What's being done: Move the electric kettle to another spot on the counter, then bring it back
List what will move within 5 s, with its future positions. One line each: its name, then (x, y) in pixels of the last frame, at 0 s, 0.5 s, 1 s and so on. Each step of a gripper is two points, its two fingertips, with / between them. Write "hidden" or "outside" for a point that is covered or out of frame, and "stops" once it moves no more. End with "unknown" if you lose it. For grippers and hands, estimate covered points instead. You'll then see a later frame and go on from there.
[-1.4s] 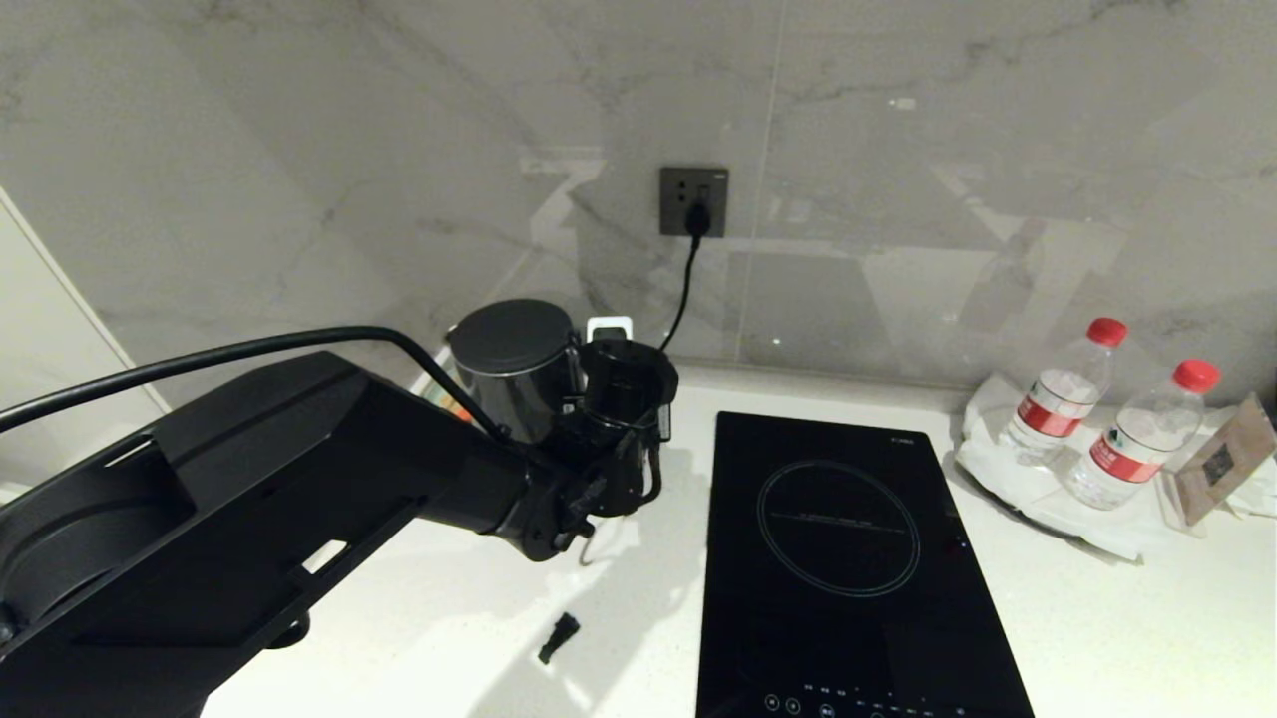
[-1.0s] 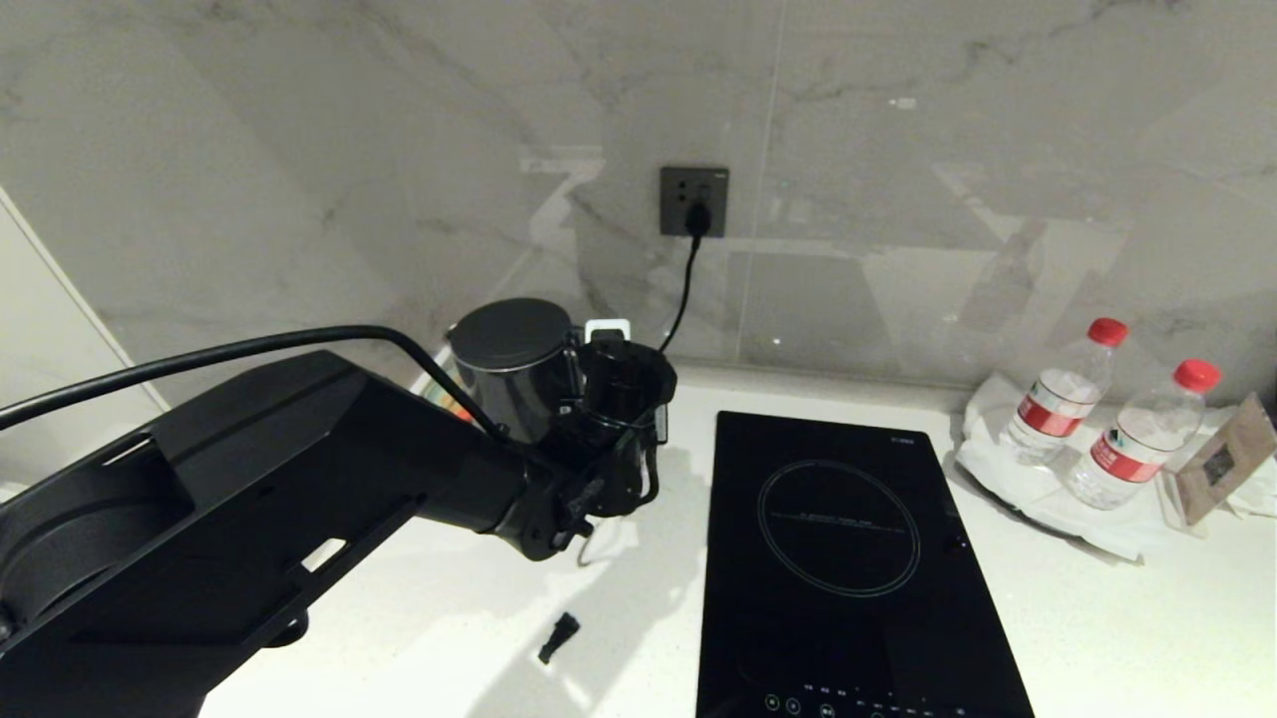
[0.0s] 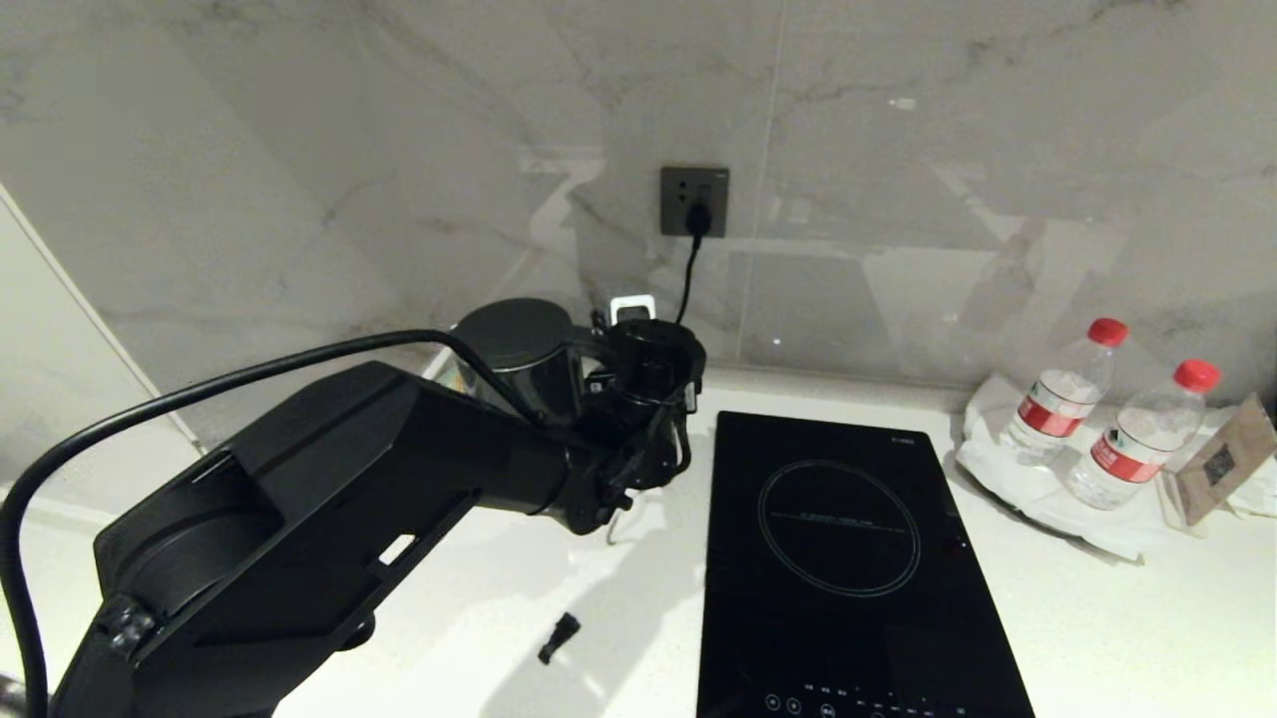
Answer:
black electric kettle: (541, 407) (541, 407) (542, 407) (540, 406) (527, 394) (508, 377) (477, 397) (411, 456) (349, 505) (333, 520) (323, 523)
robot's left gripper: (606, 362)/(685, 354) (596, 361)/(676, 353) (603, 352)/(666, 345) (618, 346)/(636, 344) (593, 318)/(613, 316) (587, 288)/(608, 285) (566, 312)/(591, 311) (527, 364)/(556, 364) (470, 388)/(501, 386) (459, 398)/(490, 397) (452, 407)/(484, 405)

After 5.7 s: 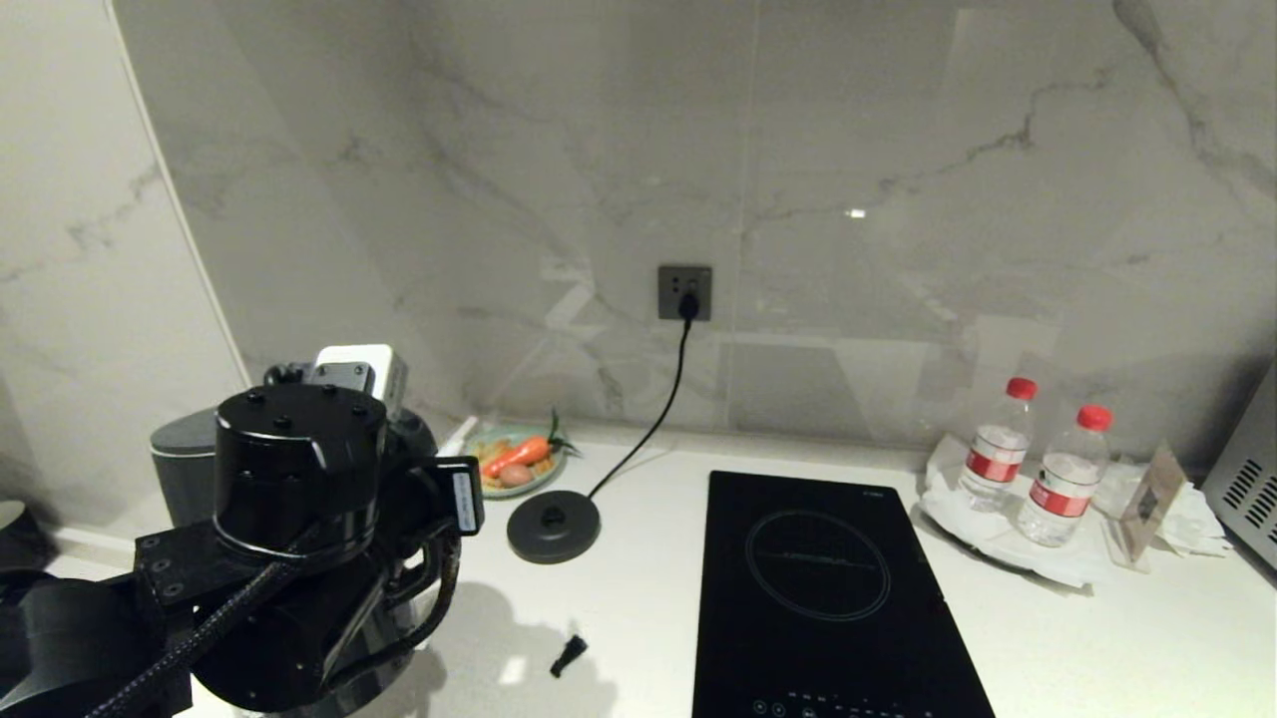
black electric kettle: (305, 558) (270, 605) (237, 643) (222, 651) (213, 655) (212, 656) (212, 656) (213, 656) (208, 631) (200, 593) (236, 548)
robot's left gripper: (425, 440)/(455, 438) (376, 457)/(405, 451) (349, 507)/(378, 501) (342, 512)/(372, 505) (335, 512)/(365, 505) (331, 510)/(362, 503) (330, 509)/(361, 502) (332, 509)/(362, 502) (313, 508)/(344, 500) (290, 456)/(319, 447) (297, 423)/(323, 415)

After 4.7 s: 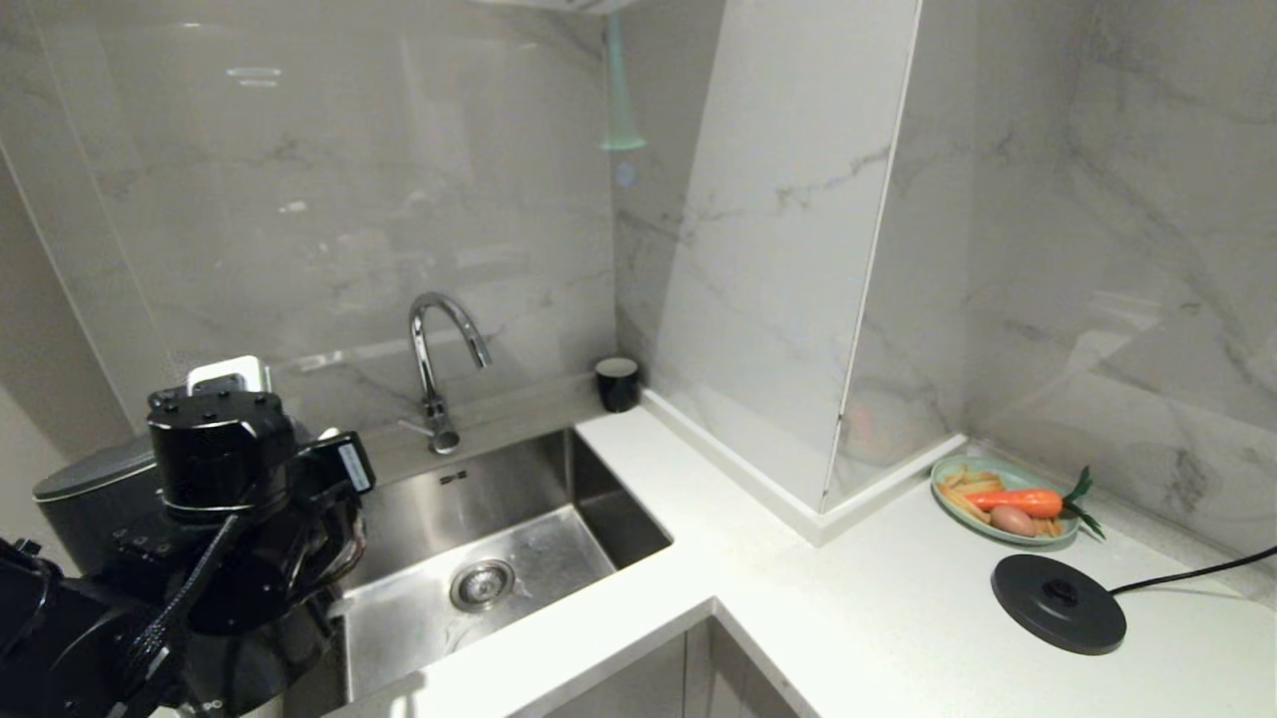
black electric kettle: (198, 580) (255, 532) (312, 484) (391, 454) (483, 432) (573, 423) (636, 456) (651, 468) (658, 468) (628, 460) (617, 463)
robot's left gripper: (297, 440)/(326, 432) (304, 425)/(330, 417) (386, 385)/(410, 379) (465, 363)/(488, 360) (551, 344)/(574, 342) (659, 337)/(681, 337) (717, 376)/(738, 377) (736, 392)/(757, 394) (734, 393)/(755, 394) (710, 375)/(731, 376) (683, 384)/(702, 384)

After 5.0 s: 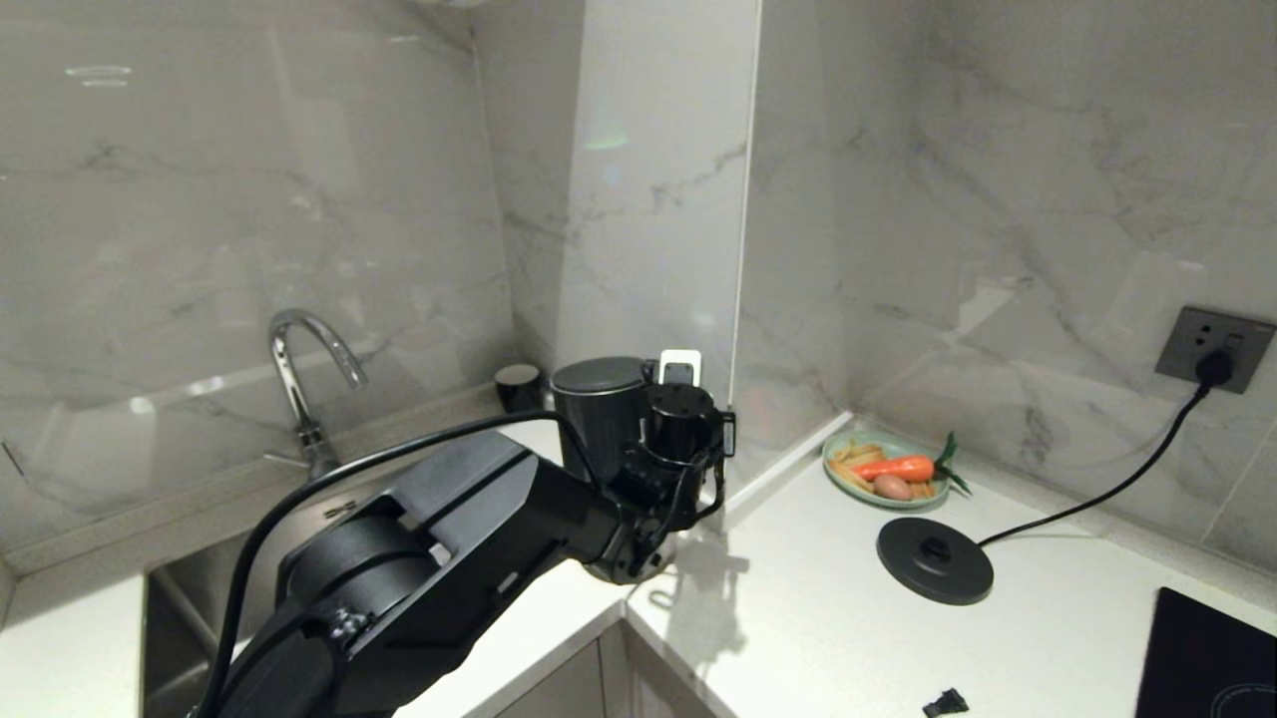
robot's left gripper: (683, 384)/(702, 384) (692, 398)/(711, 399) (678, 383)/(697, 384) (679, 399)/(697, 399) (682, 401)/(700, 402) (668, 399)/(711, 400) (656, 400)/(723, 402) (664, 410)/(742, 415) (663, 428)/(746, 435) (640, 439)/(724, 447) (593, 459)/(683, 469)

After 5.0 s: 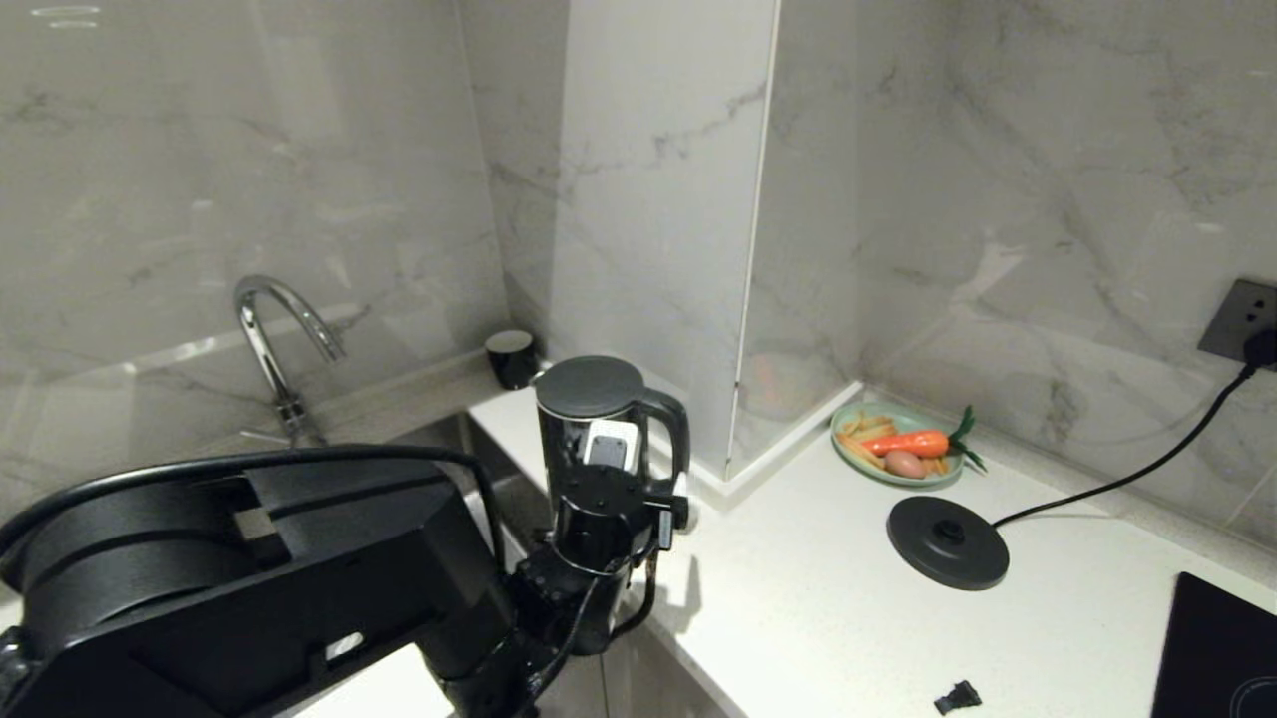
robot's left gripper: (593, 459)/(683, 469) (530, 472)/(638, 490) (396, 490)/(451, 497) (77, 555)/(83, 555) outside outside outside outside outside outside outside

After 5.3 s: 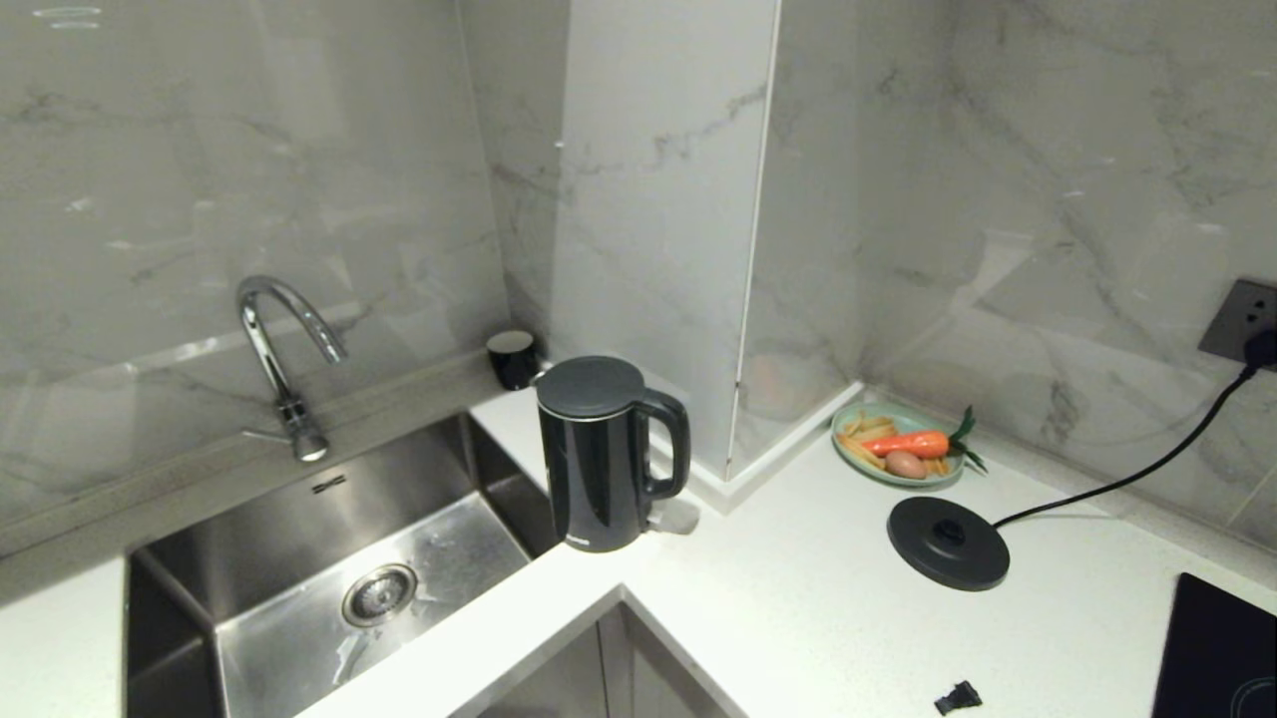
black electric kettle: (607, 453) (611, 453) (682, 449) (875, 466) (951, 475) (1019, 485) (1079, 491) (1089, 476) (1099, 462) (1111, 443) (1129, 405)

